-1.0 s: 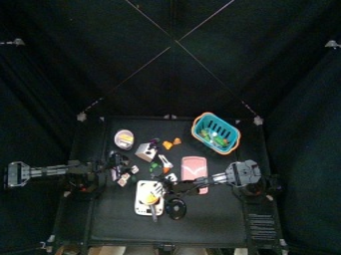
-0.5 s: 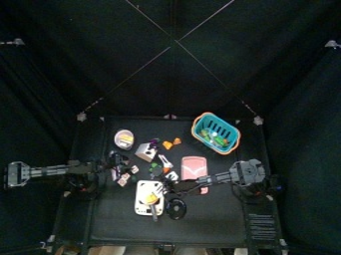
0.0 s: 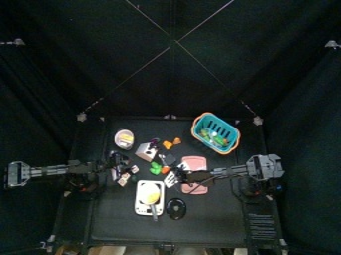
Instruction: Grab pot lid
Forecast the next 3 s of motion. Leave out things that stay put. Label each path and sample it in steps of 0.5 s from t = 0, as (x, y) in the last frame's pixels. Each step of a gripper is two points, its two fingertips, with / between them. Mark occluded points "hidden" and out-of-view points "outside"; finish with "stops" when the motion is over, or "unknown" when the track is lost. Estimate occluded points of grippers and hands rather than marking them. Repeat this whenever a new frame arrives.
robot's right gripper: (163, 177)/(169, 171) (170, 197)/(174, 189) (173, 212)/(174, 203) (173, 216)/(175, 205) (173, 215)/(175, 204) stops

